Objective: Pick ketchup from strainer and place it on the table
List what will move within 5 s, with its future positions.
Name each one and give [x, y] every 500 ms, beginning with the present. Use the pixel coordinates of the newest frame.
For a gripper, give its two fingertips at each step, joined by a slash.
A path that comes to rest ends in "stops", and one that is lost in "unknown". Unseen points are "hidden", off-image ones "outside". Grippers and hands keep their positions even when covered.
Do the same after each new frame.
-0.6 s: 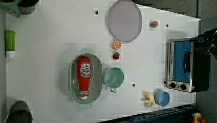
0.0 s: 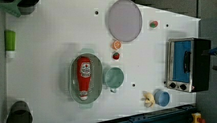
red ketchup bottle: [84, 76] [84, 76] [84, 76] [84, 76] [84, 76] [84, 76] [84, 76] [87, 77] [101, 74] [133, 56] [164, 48]
black two-finger gripper: [202, 53]/[216, 55] [161, 63]/[176, 65] [119, 72]/[135, 74] [89, 76]/[105, 79] [80, 78]/[94, 80] [78, 79]/[91, 80] [77, 74]/[89, 75] [81, 72]/[92, 74] [94, 68]/[106, 70] [126, 49]/[138, 52] [160, 41]/[171, 44]

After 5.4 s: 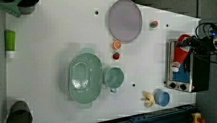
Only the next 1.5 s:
red ketchup bottle: [181, 51] [165, 58] [152, 61] [141, 62]
black two-finger gripper: [180, 44]/[189, 49] [161, 53]/[170, 55] [149, 57]/[157, 59] [139, 59]/[147, 61]

